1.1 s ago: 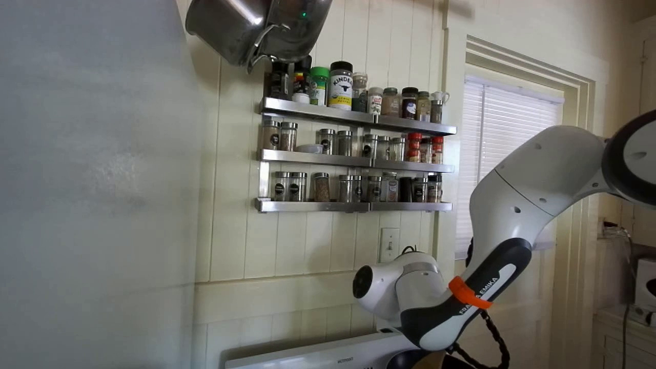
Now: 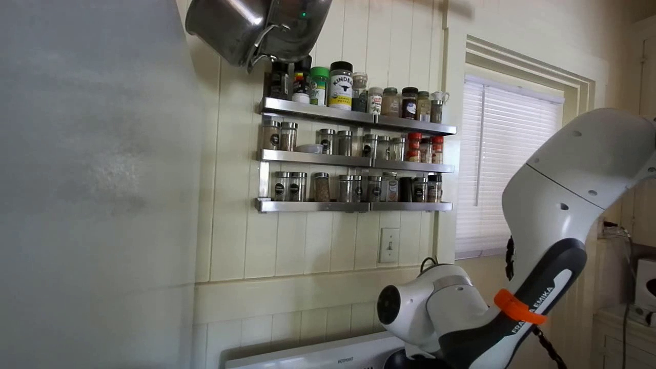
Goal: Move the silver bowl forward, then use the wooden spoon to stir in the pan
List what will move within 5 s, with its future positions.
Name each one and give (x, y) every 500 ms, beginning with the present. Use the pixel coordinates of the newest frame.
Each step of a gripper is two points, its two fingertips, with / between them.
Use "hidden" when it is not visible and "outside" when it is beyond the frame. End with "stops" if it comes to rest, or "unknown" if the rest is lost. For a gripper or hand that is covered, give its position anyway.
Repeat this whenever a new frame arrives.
wooden spoon: hidden hidden (502, 348) (468, 348) (439, 347) hidden (501, 363) (520, 360) (508, 353) (485, 348) (460, 345)
gripper: (483, 357)/(491, 363) (512, 360)/(519, 367) (507, 343)/(514, 349) (467, 336)/(472, 342) (442, 341)/(447, 347) (455, 354)/(461, 360) (499, 366)/outside (520, 365)/outside (513, 350)/(518, 357) (498, 349)/(502, 355) (466, 337)/(470, 343)

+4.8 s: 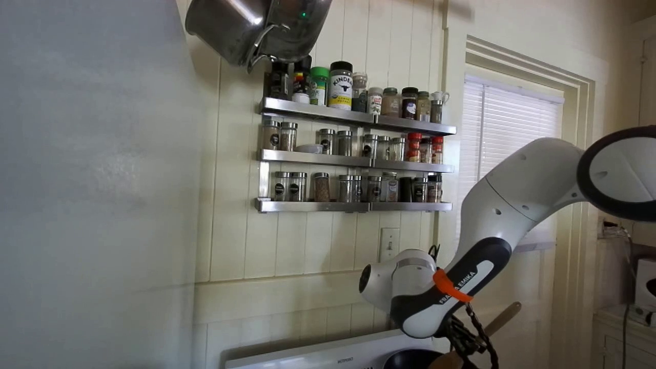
wooden spoon: (470, 345) (446, 344) (450, 352) (484, 358) (520, 360) (511, 359) (487, 353) hidden hidden hidden hidden
gripper: (478, 341)/(482, 347) (452, 340)/(456, 345) (449, 351)/(454, 356) (482, 363)/(489, 368) (520, 365)/outside (517, 360)/(523, 366) (497, 350)/(501, 356) (461, 359)/(466, 365) outside outside (463, 359)/outside

